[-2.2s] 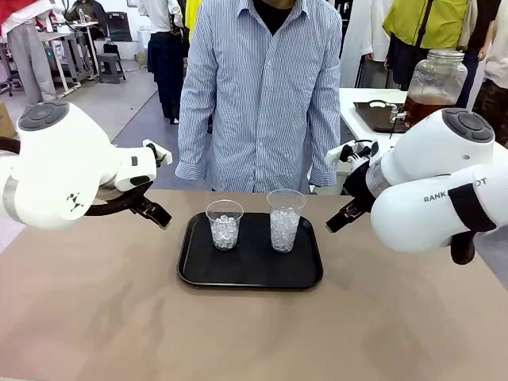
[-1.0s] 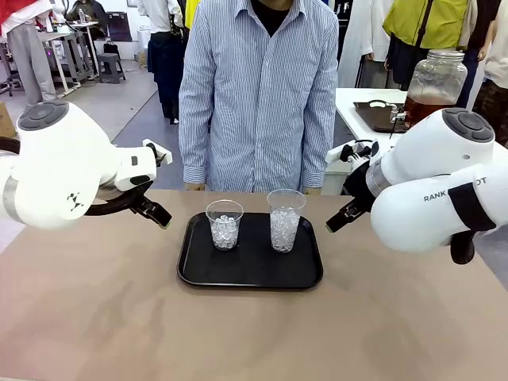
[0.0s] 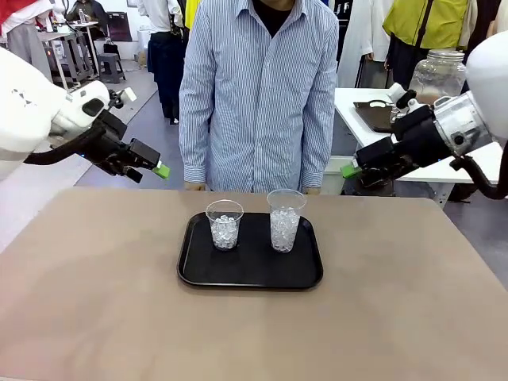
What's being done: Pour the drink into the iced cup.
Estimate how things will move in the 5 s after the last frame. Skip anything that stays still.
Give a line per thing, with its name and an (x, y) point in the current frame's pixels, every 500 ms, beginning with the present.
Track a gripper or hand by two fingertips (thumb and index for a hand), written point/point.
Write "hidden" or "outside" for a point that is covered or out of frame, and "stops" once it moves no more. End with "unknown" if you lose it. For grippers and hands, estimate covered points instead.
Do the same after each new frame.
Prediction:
hand on the left: (203, 194)/(198, 198) (204, 194)/(198, 198) (203, 194)/(198, 198) (203, 194)/(197, 198) (203, 194)/(198, 198) (205, 193)/(200, 197) (205, 193)/(200, 197) (203, 195)/(197, 199) (203, 196)/(198, 200) (209, 194)/(203, 198) (215, 190)/(210, 193)
hand on the right: (306, 196)/(311, 200) (304, 195)/(310, 199) (303, 195)/(309, 199) (302, 195)/(308, 199) (301, 195)/(307, 199) (301, 195)/(307, 199) (299, 194)/(305, 198) (296, 191)/(302, 195) (301, 169)/(306, 174) (317, 121)/(320, 126) (289, 167)/(287, 189)
robot's left gripper: (166, 174)/(142, 177) (165, 177)/(144, 186) (163, 178)/(141, 185) (157, 161)/(139, 180) (158, 152)/(149, 180) (159, 147)/(155, 179) (157, 141)/(155, 173) stops
robot's right gripper: (362, 183)/(341, 174) (359, 189)/(344, 174) (361, 191)/(346, 177) (358, 190)/(347, 160) (356, 185)/(354, 146) (352, 180)/(353, 141) stops

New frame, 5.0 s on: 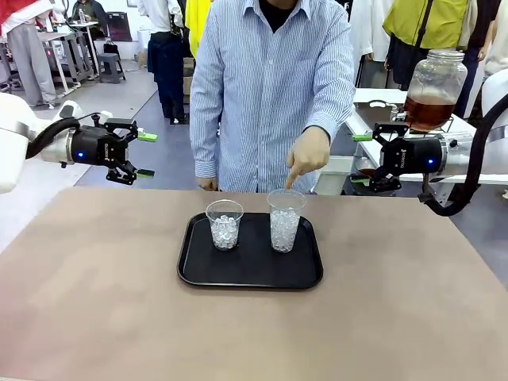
hand on the right: (289, 167)/(287, 189) (288, 165)/(287, 189) (289, 163)/(287, 188) (290, 162)/(288, 186) (293, 160)/(290, 184) (297, 155)/(293, 183) (301, 150)/(298, 183) (303, 152)/(298, 183) (305, 155)/(299, 183) stops
robot's right gripper: (350, 178)/(352, 139) (350, 178)/(352, 139) (350, 178)/(352, 139) (351, 163)/(358, 132) (350, 165)/(358, 149) (349, 164)/(358, 149) (343, 161)/(347, 171) (332, 193)/(337, 213) (331, 194)/(336, 214) (326, 194)/(331, 214) (310, 201)/(315, 221)

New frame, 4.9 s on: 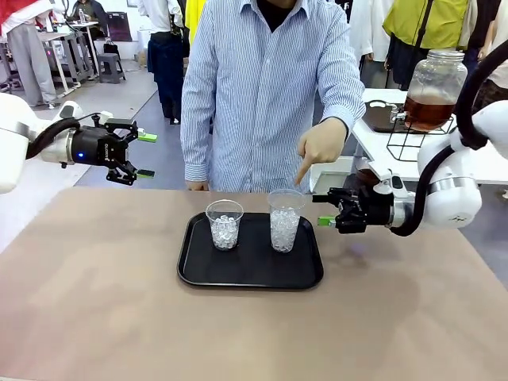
tall clear plastic cup with ice: (285, 221) (285, 221) (285, 221) (285, 221) (285, 221) (285, 221) (284, 221) (283, 222) (285, 207) (287, 188) (290, 169)
hand on the right: (303, 157)/(296, 184) (301, 160)/(293, 186) (306, 136)/(312, 147) (306, 187)/(311, 190) (307, 188)/(312, 190) (308, 188)/(313, 190) (308, 191)/(313, 193) stops
robot's right gripper: (312, 200)/(317, 220) (306, 205)/(311, 226) (301, 210)/(306, 231) (295, 212)/(301, 233) (289, 213)/(294, 234) (280, 215)/(284, 235) (276, 214)/(279, 234) (273, 218)/(276, 233) (275, 199)/(279, 211) (277, 163)/(281, 175) (278, 166)/(282, 178)

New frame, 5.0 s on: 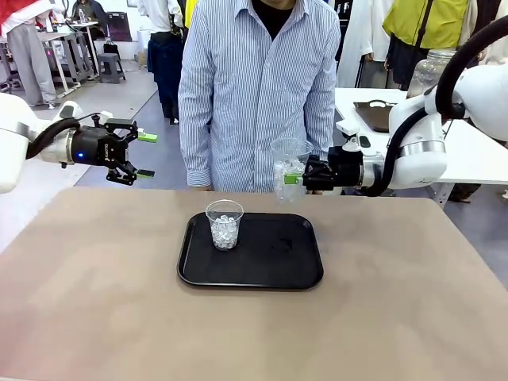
hand on the left: (210, 194)/(205, 198) (210, 195)/(204, 199) (207, 194)/(202, 198) (207, 190)/(201, 193) (213, 185)/(207, 187) (215, 183)/(210, 185) (218, 180)/(214, 183) (214, 185)/(210, 187) (210, 187)/(206, 189) (206, 188)/(202, 190) (205, 189)/(200, 191)
hand on the right: (309, 193)/(314, 196) (302, 176)/(308, 180) (285, 128)/(286, 129) (309, 162)/(267, 149) (307, 164)/(268, 151) (307, 165)/(268, 150) (306, 166)/(268, 149) (306, 166)/(269, 150) (304, 154)/(267, 146) (301, 151)/(265, 143) (300, 151)/(264, 143)
robot's right gripper: (278, 166)/(282, 178) (278, 166)/(282, 178) (278, 166)/(282, 178) (278, 166)/(282, 178) (278, 166)/(282, 178) (278, 166)/(282, 178) (278, 166)/(282, 178) (278, 166)/(282, 178) (292, 165)/(297, 180) (324, 184)/(330, 201) (340, 192)/(347, 212)

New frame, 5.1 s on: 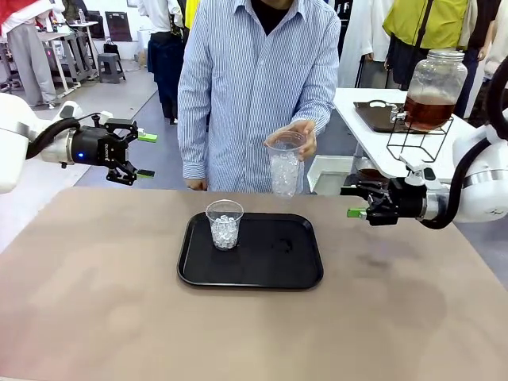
tall clear plastic cup with ice: (285, 164) (284, 165) (302, 156) (325, 143) (347, 129) (357, 130) (370, 135) (378, 134) (383, 136) stops
hand on the left: (205, 189)/(199, 191) (205, 190)/(199, 192) (234, 192)/(229, 197) (291, 176)/(287, 182) (357, 139)/(354, 147) (377, 120)/(374, 129) (396, 112)/(396, 115) (400, 107)/(402, 104) (399, 105)/(403, 101) (402, 105)/(408, 100) (408, 106)/(413, 103)
hand on the right: (300, 152)/(264, 143) (300, 153)/(264, 144) (315, 148)/(286, 138) (335, 137)/(324, 125) (350, 123)/(360, 110) (348, 121)/(357, 112) outside outside (378, 127)/(381, 120) stops

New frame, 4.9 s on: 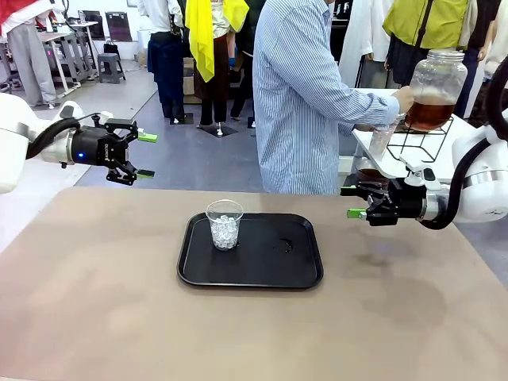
tall clear plastic cup with ice: (383, 134) (383, 133) (382, 133) (382, 133) (382, 133) (381, 133) (381, 133) (382, 133) (382, 133) (377, 134) (371, 135)
hand on the left: (407, 106)/(413, 102) (409, 108)/(414, 105) (409, 108)/(414, 105) (409, 108)/(414, 105) (409, 108)/(414, 105) (409, 109)/(414, 106) (408, 107)/(413, 104) (406, 106)/(412, 102) (400, 106)/(406, 101) (400, 109)/(404, 104) (400, 113)/(403, 108)

